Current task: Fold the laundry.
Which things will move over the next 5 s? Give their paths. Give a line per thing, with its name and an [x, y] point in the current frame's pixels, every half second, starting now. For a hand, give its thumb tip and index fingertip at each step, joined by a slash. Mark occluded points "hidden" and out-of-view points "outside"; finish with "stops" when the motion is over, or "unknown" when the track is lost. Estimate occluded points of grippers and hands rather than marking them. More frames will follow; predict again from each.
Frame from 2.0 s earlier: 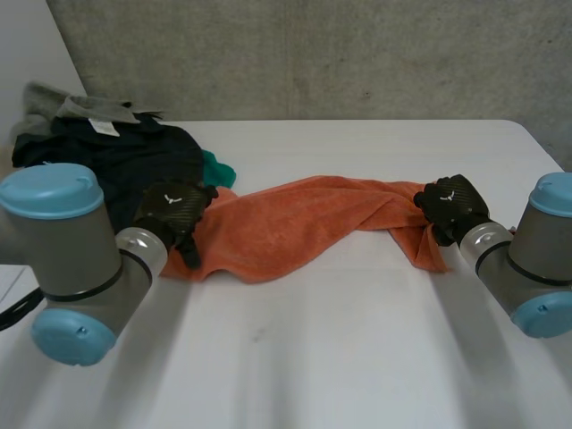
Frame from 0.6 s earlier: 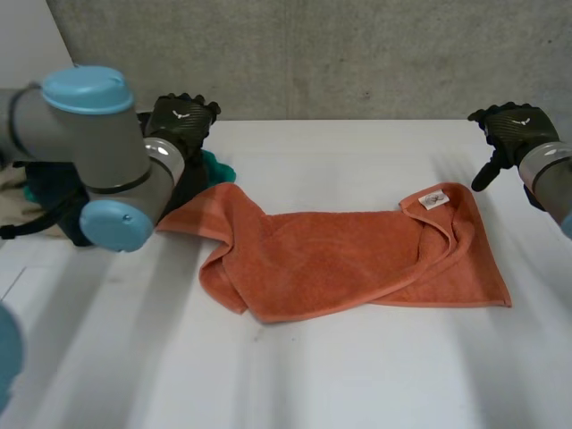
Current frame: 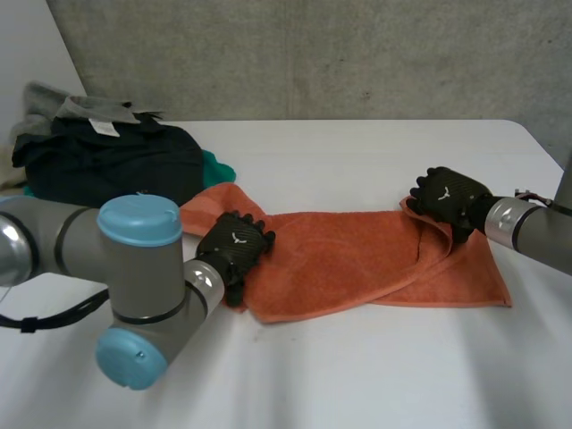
orange towel: [333, 256] [312, 184] [296, 134] [298, 180] [301, 225] [329, 231] [357, 266] [340, 80] [326, 161] [323, 182] [320, 204]
left robot hand: [234, 301]/[271, 237] [220, 188]/[238, 138] [206, 116]/[211, 74] [195, 202]/[209, 156] [184, 289]/[207, 237] [167, 255]/[182, 219] [151, 248]/[161, 223] outside [164, 179]/[173, 154] [169, 221]/[185, 188] [173, 263]/[197, 222]
right robot hand: [459, 240]/[412, 206] [478, 163]/[452, 135] [491, 114]/[481, 92] [479, 177]/[467, 156] [466, 240]/[454, 221] [518, 260]/[502, 243] [568, 293]/[550, 281] outside [496, 191]/[486, 174] [489, 214]/[478, 196] [482, 237]/[471, 217]

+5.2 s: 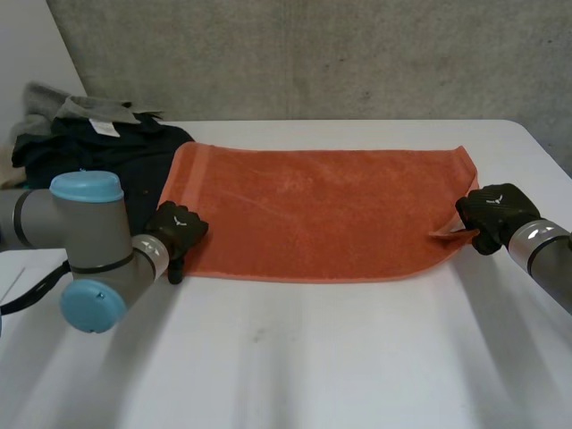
orange towel: [318, 213] [318, 211] [323, 213] [329, 215] [334, 217] [330, 230] [326, 243] [331, 240] [329, 264] [323, 256] [317, 248]
left robot hand: [175, 280]/[202, 236] [178, 251]/[202, 220] [170, 252]/[193, 223] [159, 262]/[182, 230] [147, 271]/[172, 238] [160, 266]/[181, 232] [173, 262]/[190, 226] [170, 309]/[184, 286] [127, 363]/[158, 336] [147, 309]/[174, 280] [167, 254]/[190, 225]
right robot hand: [479, 247]/[467, 226] [480, 248]/[468, 228] [498, 254]/[483, 234] [521, 260]/[502, 242] [544, 266]/[520, 249] [542, 248]/[525, 231] [539, 229]/[529, 212] [549, 233]/[540, 214] [570, 299]/[561, 285] [537, 307]/[520, 280] [504, 314]/[478, 274]

